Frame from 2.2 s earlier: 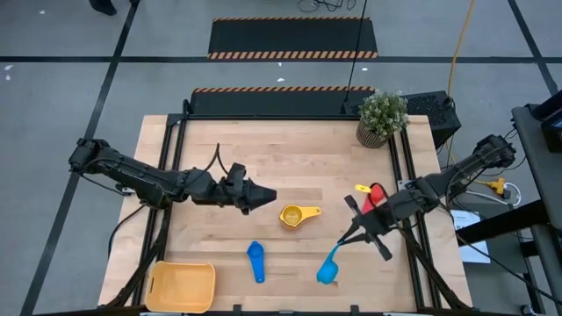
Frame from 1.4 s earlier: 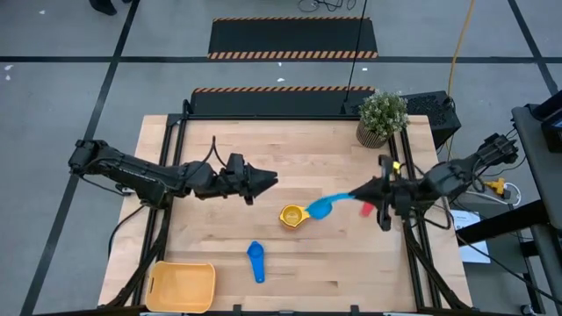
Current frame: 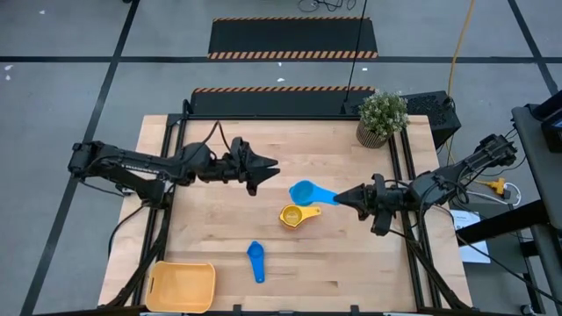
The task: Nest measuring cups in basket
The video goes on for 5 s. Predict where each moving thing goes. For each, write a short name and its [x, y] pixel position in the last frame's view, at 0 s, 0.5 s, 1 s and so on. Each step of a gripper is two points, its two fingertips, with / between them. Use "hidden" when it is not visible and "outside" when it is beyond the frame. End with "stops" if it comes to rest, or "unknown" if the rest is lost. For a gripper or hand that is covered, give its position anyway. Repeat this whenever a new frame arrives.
robot's left gripper: [280, 171]/[278, 164] [281, 177]/[280, 170] [287, 184]/[286, 177] [289, 184]/[287, 177] [288, 191]/[286, 184] [288, 194]/[286, 187] [288, 194]/[286, 187] [288, 192]/[287, 187] [288, 188]/[287, 188] [288, 183]/[288, 183] [288, 181]/[288, 180]
robot's right gripper: [335, 199]/[335, 199] [336, 195]/[336, 195] [334, 193]/[334, 193] [332, 194]/[332, 194] [333, 195]/[333, 195] [335, 190]/[335, 190] [336, 190]/[336, 190] [336, 190]/[336, 190] [336, 188]/[336, 188] [332, 191]/[334, 185] [331, 196]/[333, 180]

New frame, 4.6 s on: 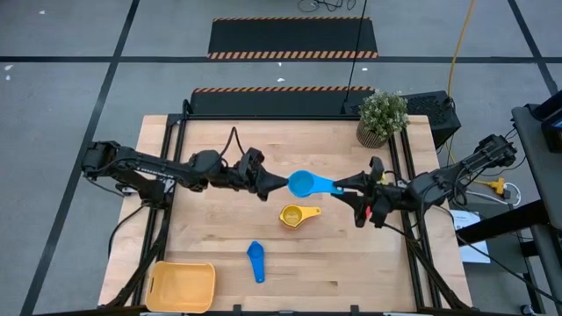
light blue measuring cup: [310, 184] [308, 182] [304, 179] [305, 171] [306, 164] [306, 155] [306, 147] [308, 147] [308, 145] [308, 145] [309, 151]
robot's left gripper: [289, 182]/[288, 182] [288, 181]/[288, 181] [278, 179]/[278, 179] [278, 182]/[278, 182] [282, 171]/[282, 171] [283, 147]/[283, 147] [284, 151]/[284, 151] [286, 155]/[286, 155] [286, 147]/[286, 147] stops
robot's right gripper: [332, 193]/[334, 184] [330, 197]/[333, 181] [332, 208]/[334, 198] [347, 226]/[353, 226] [367, 179]/[367, 182] [361, 162]/[357, 167] [352, 148]/[345, 155] [337, 138]/[329, 145] [336, 137]/[331, 141] [335, 140]/[333, 141] [334, 143]/[334, 143]

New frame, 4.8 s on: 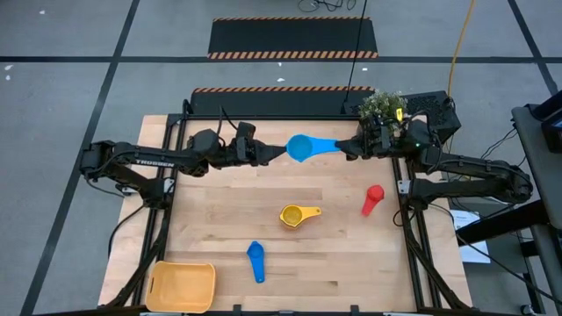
light blue measuring cup: [308, 147] [309, 159] [311, 173] [310, 186] [304, 199] [298, 209] [292, 215] [289, 219] [292, 215] [296, 210] [296, 211]
robot's left gripper: [286, 150]/[286, 149] [288, 146]/[285, 145] [279, 143]/[276, 142] [265, 144]/[263, 145] [266, 152]/[264, 154] [266, 167]/[264, 170] [265, 177]/[264, 181] stops
robot's right gripper: [334, 143]/[334, 143] [334, 146]/[334, 146] [333, 163]/[333, 163] [330, 179]/[330, 179] [322, 191]/[322, 191] [310, 205]/[310, 205] [301, 211]/[301, 211] [301, 212]/[301, 212] [306, 208]/[306, 208] [309, 203]/[309, 203] [310, 203]/[310, 203]

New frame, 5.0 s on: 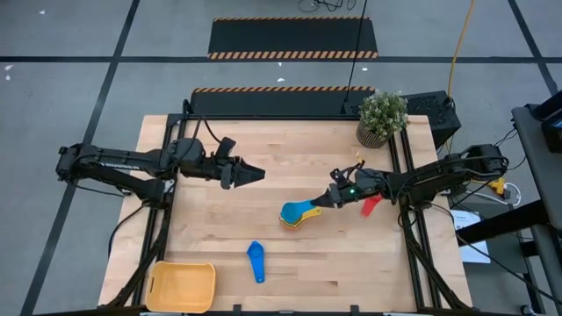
robot's right gripper: [310, 203]/[310, 203] [310, 204]/[311, 205] [312, 207]/[314, 208] [314, 208]/[317, 209] [316, 206]/[320, 206] [316, 206]/[320, 206] [330, 201]/[334, 201] [351, 200]/[357, 198] [355, 213]/[361, 208] [364, 213]/[369, 207] [361, 226]/[366, 221]

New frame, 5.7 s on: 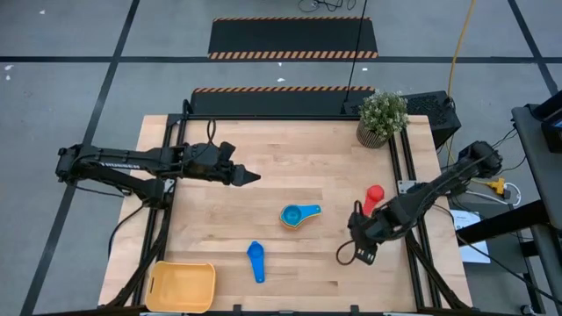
red measuring cup: [373, 198] [373, 198] [373, 198] [373, 198] [373, 198] [371, 198] [370, 198] [370, 194] [370, 190] [363, 185] [344, 176]
robot's left gripper: [253, 175]/[260, 177] [253, 183]/[260, 186] [252, 185]/[260, 188] [253, 185]/[260, 187] [253, 184]/[260, 187] [253, 183]/[260, 186] [253, 181]/[260, 185] [253, 177]/[261, 180] [252, 170]/[260, 174] [250, 164]/[259, 167] [248, 160]/[258, 165]
robot's right gripper: [363, 247]/[366, 240] [360, 240]/[362, 232] [364, 214]/[367, 205] [364, 214]/[368, 202] [365, 211]/[368, 204] [368, 207]/[368, 206] [367, 208]/[367, 208] [357, 206]/[357, 206] [370, 198]/[370, 198] [369, 189]/[369, 189] [354, 178]/[354, 178]

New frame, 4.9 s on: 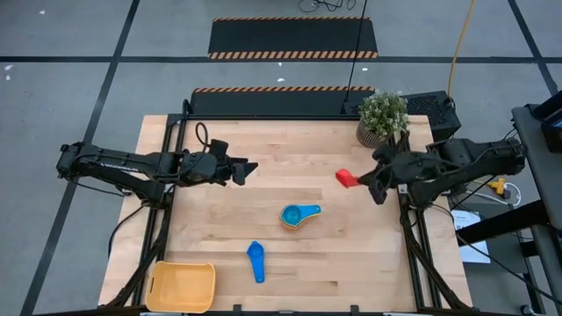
red measuring cup: [348, 179] [327, 162] [309, 151] [304, 146] [299, 163] [295, 168] [290, 172] stops
robot's left gripper: [249, 160]/[258, 164] [251, 166]/[259, 171] [255, 169]/[263, 173] [261, 165]/[265, 168] [267, 165]/[265, 164] [270, 167]/[270, 167] stops
robot's right gripper: [358, 181]/[358, 181] [343, 165]/[343, 165] [330, 153]/[330, 153] [331, 151]/[331, 151] [326, 164]/[326, 164] [316, 171]/[316, 171] [314, 173]/[314, 173] [314, 172]/[314, 172] [315, 172]/[315, 172] [313, 171]/[312, 171] [314, 173]/[310, 174]

